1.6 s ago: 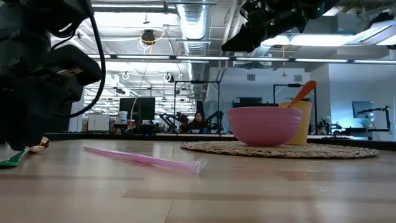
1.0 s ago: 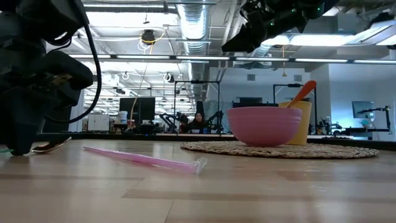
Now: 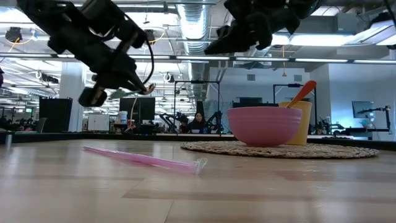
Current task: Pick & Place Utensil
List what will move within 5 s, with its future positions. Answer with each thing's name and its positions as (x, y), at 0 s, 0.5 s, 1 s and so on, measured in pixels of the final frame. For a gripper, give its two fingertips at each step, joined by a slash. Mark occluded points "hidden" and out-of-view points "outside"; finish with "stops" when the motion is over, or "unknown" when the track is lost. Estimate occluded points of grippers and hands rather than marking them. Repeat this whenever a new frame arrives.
green-handled metal spoon: (132, 92) (141, 92) (149, 89) (156, 79) (163, 76) (166, 77) (170, 80) (184, 75) (199, 68) (216, 61) (238, 81)
robot's left gripper: (144, 93)/(144, 92) (153, 92)/(153, 92) (157, 90)/(157, 90) (163, 82)/(163, 81) (168, 84)/(168, 83) (171, 87)/(172, 85) (172, 84)/(173, 82) (173, 78)/(174, 76) (171, 60)/(171, 58) (169, 47)/(169, 45) (169, 46)/(169, 44)
robot's right gripper: (206, 52)/(204, 52) (170, 64)/(169, 61) (157, 72)/(153, 64) (156, 71)/(150, 59) (155, 68)/(151, 60) (155, 68)/(155, 67) (157, 71)/(157, 70) (165, 71)/(165, 71) (174, 76)/(174, 76) (196, 28)/(196, 28) (210, 52)/(210, 52)

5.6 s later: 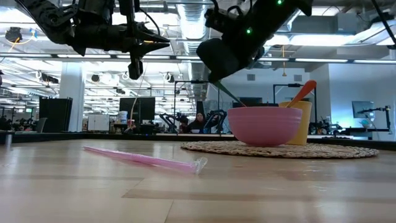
pink wrapped straw: (145, 159) (145, 159) (145, 159) (145, 159) (145, 159) (145, 159) (145, 159) (147, 160) (149, 160) (155, 155) (167, 115)
robot's left gripper: (169, 45)/(169, 43) (169, 45)/(169, 43) (169, 45)/(169, 43) (168, 40)/(168, 38) (146, 22)/(145, 20) (118, 69)/(112, 63) (99, 125)/(93, 124) (94, 135)/(90, 135) (96, 138)/(87, 138) (98, 151)/(89, 151) (101, 132)/(101, 132)
robot's right gripper: (210, 81)/(211, 81) (218, 96)/(219, 95) (215, 94)/(217, 93) (190, 68)/(192, 69) (187, 66)/(189, 68) (187, 67)/(189, 68) (187, 70)/(190, 72) (187, 71)/(190, 72) (187, 72)/(190, 74) (183, 68)/(186, 70) (183, 68)/(186, 70)

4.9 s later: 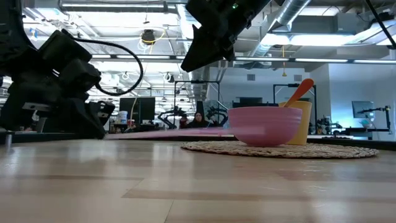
pink wrapped straw: (170, 133) (153, 40) (157, 20) (172, 11) (195, 22) (197, 21) (195, 19) (195, 19) (197, 20) (197, 20) (204, 31)
robot's left gripper: (105, 138)/(105, 138) (89, 90)/(88, 90) (116, 35)/(116, 35) (156, 28)/(156, 28) (164, 54)/(164, 54) (164, 48)/(164, 48) stops
robot's right gripper: (183, 68)/(186, 70) (193, 76)/(196, 77) (242, 30)/(242, 31) (226, 30)/(227, 29) (254, 16)/(254, 17) outside outside outside outside outside outside

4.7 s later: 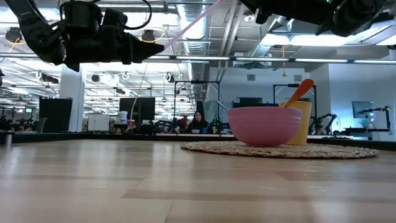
pink wrapped straw: (197, 20) (210, 39) (222, 58) (249, 67) (269, 64) (279, 57) (283, 56) (286, 55) (293, 63) (299, 63) (303, 63)
robot's left gripper: (164, 48)/(164, 48) (165, 49)/(163, 48) (165, 52)/(165, 51) (165, 52)/(165, 50) (165, 53)/(165, 51) (165, 56)/(165, 53) stops
robot's right gripper: outside outside (226, 30)/(227, 30) (259, 31)/(259, 31) (276, 28)/(276, 28) (294, 7)/(294, 7) (297, 4)/(297, 4) (293, 12)/(293, 12) (304, 25)/(304, 25) (311, 26)/(311, 26) (310, 22)/(310, 22)

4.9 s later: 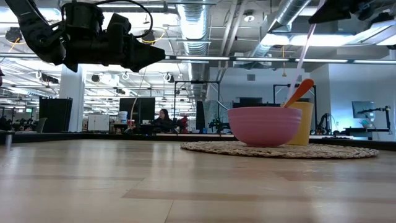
pink wrapped straw: (302, 61) (305, 70) (309, 80) (312, 88) stops
robot's left gripper: (165, 56)/(165, 53) (165, 56)/(165, 53) (165, 53)/(165, 50) (165, 52)/(165, 50) (165, 52)/(165, 50) (165, 52)/(165, 50) (165, 52)/(165, 50) (157, 35)/(157, 31) (138, 40)/(141, 36) (130, 54)/(135, 52) (129, 56)/(132, 52)
robot's right gripper: (310, 21)/(310, 21) (309, 38)/(310, 39) (304, 44)/(309, 45) (293, 33)/(300, 35) (289, 40)/(296, 41) (289, 41)/(295, 42) (285, 41)/(291, 43) (279, 12)/(284, 13) (295, 5)/(298, 7) (316, 24)/(318, 28) (324, 4)/(321, 11)

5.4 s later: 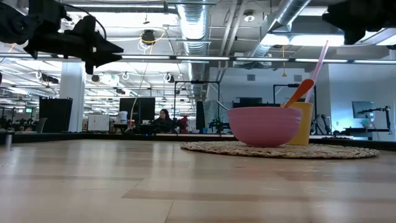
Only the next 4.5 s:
robot's left gripper: (122, 58)/(123, 52) (133, 54)/(135, 48) (129, 59)/(131, 53) (118, 65)/(120, 58) (112, 56)/(113, 51) (104, 57)/(101, 52) (104, 65)/(101, 61) (103, 56)/(98, 51) stops
robot's right gripper: (328, 9)/(323, 15) (322, 13)/(319, 20) (321, 22)/(319, 27) (319, 36)/(318, 40) (319, 40)/(318, 44) (319, 38)/(318, 42) (320, 40)/(316, 45) (322, 43)/(317, 49) stops

